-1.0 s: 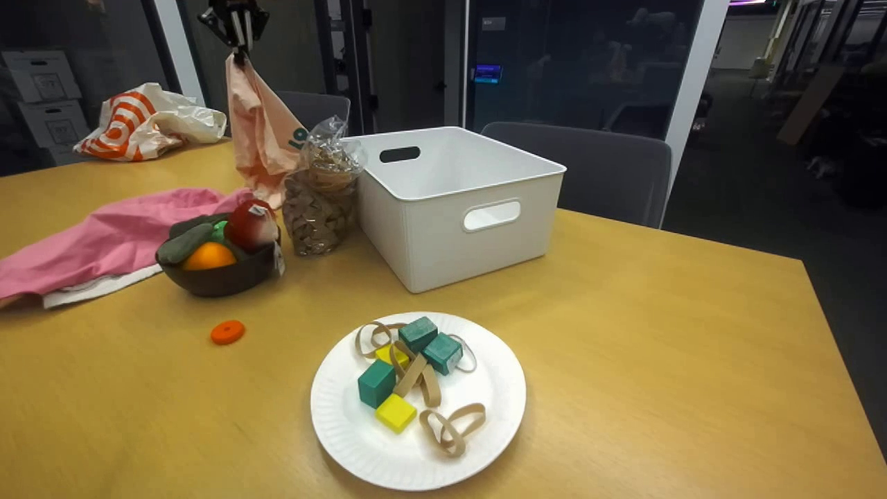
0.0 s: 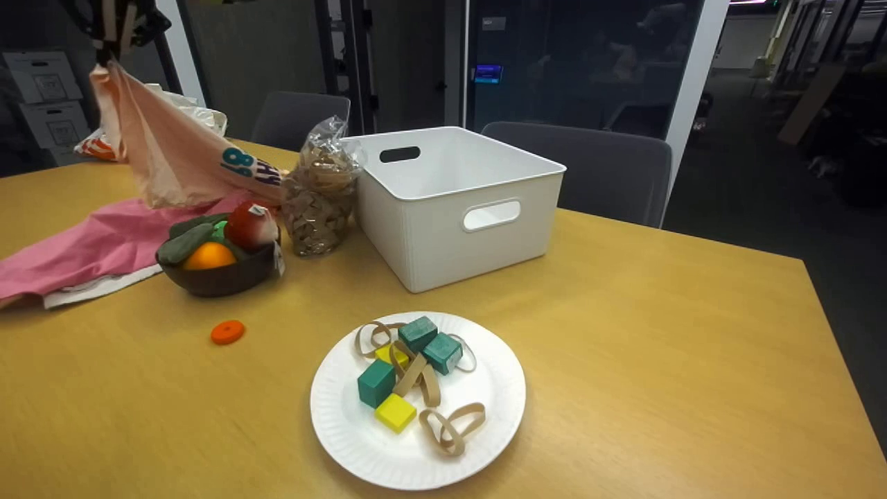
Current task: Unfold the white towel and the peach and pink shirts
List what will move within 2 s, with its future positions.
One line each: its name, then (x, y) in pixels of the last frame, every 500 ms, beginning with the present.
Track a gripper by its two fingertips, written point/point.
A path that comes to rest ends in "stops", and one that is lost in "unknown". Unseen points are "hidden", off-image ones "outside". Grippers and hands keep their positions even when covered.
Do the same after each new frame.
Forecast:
peach shirt: (188, 157) (184, 216) (183, 227) stops
gripper: (110, 68)/(102, 66) outside (25, 143)/outside (93, 118)/(3, 112) (120, 77)/(37, 72)

